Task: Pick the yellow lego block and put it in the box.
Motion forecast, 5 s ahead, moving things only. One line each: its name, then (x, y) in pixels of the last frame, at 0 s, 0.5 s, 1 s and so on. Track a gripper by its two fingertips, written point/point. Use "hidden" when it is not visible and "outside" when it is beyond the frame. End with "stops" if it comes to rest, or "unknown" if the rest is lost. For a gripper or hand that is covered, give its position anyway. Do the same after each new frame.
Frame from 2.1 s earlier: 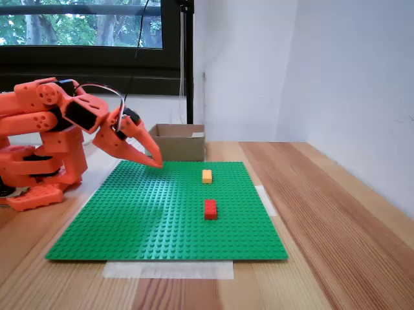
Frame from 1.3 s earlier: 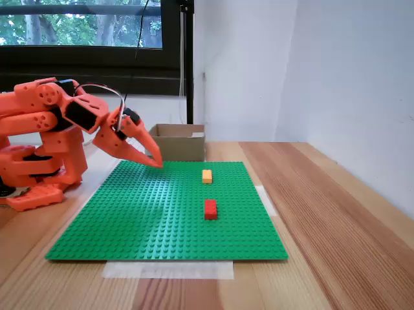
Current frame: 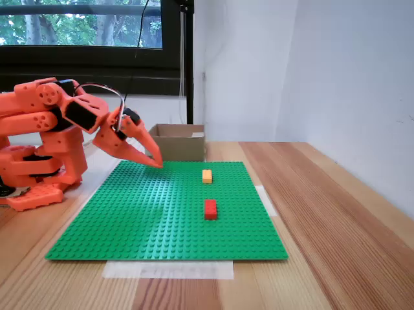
gripper: (160, 175)/(160, 175) (160, 175)/(160, 175) (159, 175)/(159, 175) (157, 170)/(157, 170) (159, 163)/(159, 163) (176, 151)/(179, 150) (190, 147)/(194, 146) (199, 157)/(209, 156) (200, 171)/(212, 171) (199, 179)/(211, 179) (200, 181)/(212, 181)

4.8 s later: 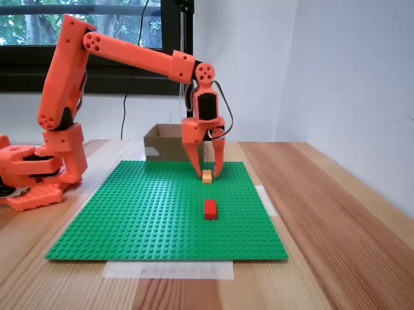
yellow lego block: (207, 176) (206, 176) (205, 174) (202, 167) (200, 144) (192, 130) (185, 116) (177, 106) (174, 107) (178, 118) (180, 131)
gripper: (200, 181)/(212, 181) (201, 182)/(213, 182) (200, 182)/(208, 182) (199, 173)/(206, 173) (197, 151)/(204, 150) (189, 129)/(196, 127) (182, 118)/(188, 115) (175, 107)/(181, 104) (171, 110)/(177, 108) (175, 120)/(181, 118) (176, 136)/(181, 135)

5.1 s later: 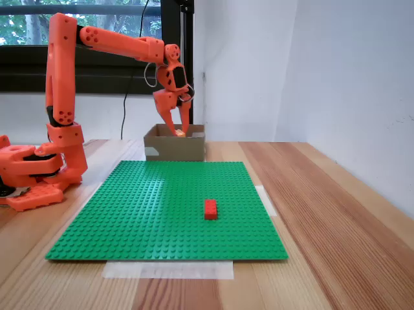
gripper: (177, 139)/(182, 137) (177, 144)/(182, 142) (173, 146)/(179, 145) (173, 143)/(182, 140) (186, 123)/(194, 119) (187, 116)/(193, 112) (180, 124)/(181, 123) (168, 138)/(168, 138) (161, 155)/(162, 155) (158, 172)/(158, 172) (156, 177)/(156, 177)

